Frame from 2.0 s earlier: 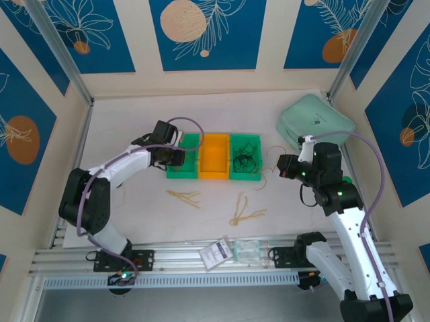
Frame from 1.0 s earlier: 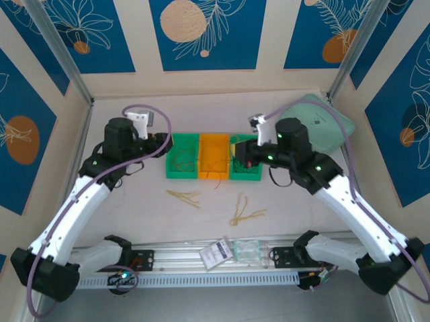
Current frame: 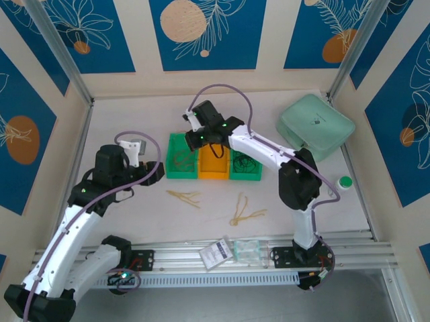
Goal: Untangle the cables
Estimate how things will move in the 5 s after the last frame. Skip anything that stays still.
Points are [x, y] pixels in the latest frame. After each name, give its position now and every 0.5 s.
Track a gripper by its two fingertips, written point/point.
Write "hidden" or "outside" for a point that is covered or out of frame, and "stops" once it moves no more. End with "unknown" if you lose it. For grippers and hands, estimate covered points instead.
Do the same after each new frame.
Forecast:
robot's left gripper: [150, 165]/[163, 166] [150, 166]/[161, 166] [151, 167]/[160, 167] [153, 169]/[162, 169] [154, 170]/[162, 170] [154, 170]/[162, 170] [153, 170]/[162, 170] [153, 171]/[161, 171] [156, 173]/[161, 173] stops
robot's right gripper: [189, 141]/[190, 141] [189, 149]/[191, 147] [194, 153]/[197, 150] [201, 187]/[204, 185] [194, 194]/[199, 193] [195, 193]/[200, 193] [192, 192]/[196, 192] [191, 192]/[192, 192] [190, 184]/[191, 184] [191, 193]/[198, 192] [193, 193]/[199, 193]

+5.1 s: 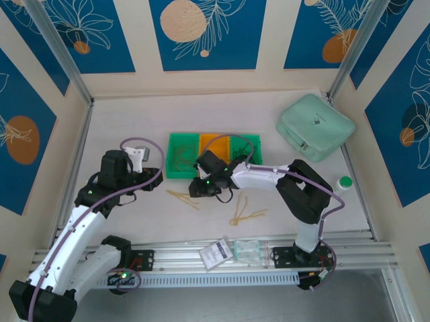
yellow cable: [184, 197] [184, 197] [182, 195] [187, 185] [195, 184] [204, 198] [212, 212] stops
yellow cable: [185, 200] [185, 200] [184, 203] [182, 196] [191, 196] [190, 206] [189, 216] stops
robot's left gripper: [156, 173]/[162, 173] [155, 172]/[161, 173] [156, 175]/[160, 175] [161, 175]/[162, 175] [171, 174]/[174, 174] [176, 175]/[178, 176] [178, 183]/[181, 184] [171, 186]/[175, 186] [149, 175]/[156, 175] stops
robot's right gripper: [193, 194]/[199, 193] [190, 193]/[194, 193] [189, 194]/[189, 194] [195, 178]/[196, 178] [205, 178]/[206, 178] [204, 186]/[205, 186] [200, 186]/[200, 186] [195, 201]/[200, 198] [194, 213]/[199, 208] stops

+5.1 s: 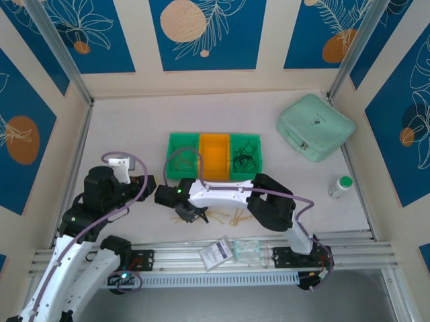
yellow cable: [189, 217] [190, 216] [191, 216] [193, 210] stops
robot's left gripper: [149, 178]/[156, 177] [149, 178]/[156, 177] [149, 179]/[156, 178] [153, 182]/[160, 182] [174, 204]/[180, 204] [182, 207]/[187, 206] [185, 209]/[188, 209] [187, 209]/[190, 208] stops
robot's right gripper: [196, 213]/[201, 208] [196, 212]/[201, 208] [199, 207]/[199, 207] [198, 195]/[198, 194] [219, 206]/[224, 204] [218, 209]/[223, 208] [218, 211]/[223, 209] [219, 215]/[224, 214] [223, 219]/[228, 217] [223, 222]/[224, 221] [219, 215]/[219, 215]

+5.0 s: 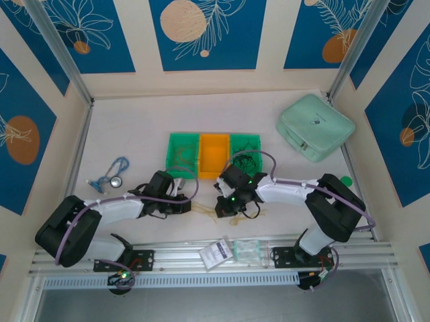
yellow cable: [210, 212] [212, 209] [212, 187] [211, 164] [212, 158] stops
robot's left gripper: [189, 208]/[191, 208] [189, 208]/[191, 208] [189, 208]/[192, 207] [184, 202]/[189, 202] [173, 194]/[179, 195] [169, 196]/[175, 197] [168, 196]/[174, 197] [160, 184]/[169, 185] stops
robot's right gripper: [219, 215]/[219, 215] [213, 207]/[213, 207] [211, 196]/[211, 196] [221, 170]/[222, 170] [222, 163]/[223, 163] [216, 164]/[217, 164] [211, 163]/[214, 164] [198, 190]/[200, 187] [211, 215]/[214, 212] stops

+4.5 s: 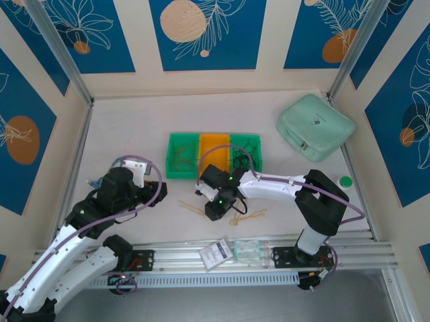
yellow cable: [196, 209] [196, 209] [196, 210] [197, 207] [203, 189] [216, 156] [214, 154] [214, 157] stops
robot's left gripper: [157, 183]/[167, 185] [157, 183]/[167, 185] [157, 183]/[167, 185] [157, 183]/[166, 184] [157, 184]/[166, 185] [164, 179]/[173, 181] [170, 176]/[178, 179] [171, 177]/[179, 179] [187, 188]/[192, 191] stops
robot's right gripper: [212, 216]/[215, 212] [212, 215]/[216, 211] [212, 218]/[216, 214] [212, 219]/[212, 219] [210, 197]/[210, 197] [223, 174]/[223, 174] [217, 168]/[217, 168] [212, 167]/[216, 168] [236, 174]/[241, 174] [242, 222]/[247, 221] [233, 224]/[239, 222]

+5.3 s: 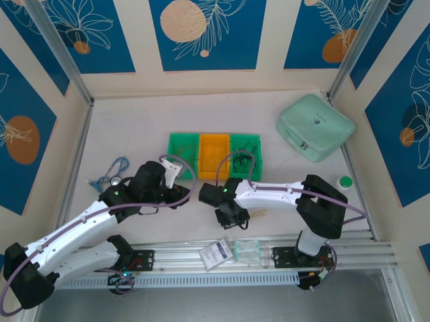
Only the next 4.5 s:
knotted yellow cable bundle: [245, 211] [245, 211] [245, 211] [242, 206] [234, 191] [218, 184] [216, 186] stops
robot's left gripper: [185, 191]/[190, 193] [184, 191]/[189, 193] [183, 191]/[188, 194] [182, 191]/[188, 193] [188, 192]/[189, 193] [200, 188]/[205, 192] [205, 184]/[210, 189] [207, 180]/[210, 185] [210, 182]/[210, 182] [206, 178]/[206, 178]
robot's right gripper: [231, 224]/[237, 222] [233, 223]/[239, 221] [234, 222]/[238, 221] [236, 221]/[237, 221] [231, 205]/[231, 205] [227, 195]/[227, 195] [224, 198]/[224, 198] [222, 197]/[222, 197] stops

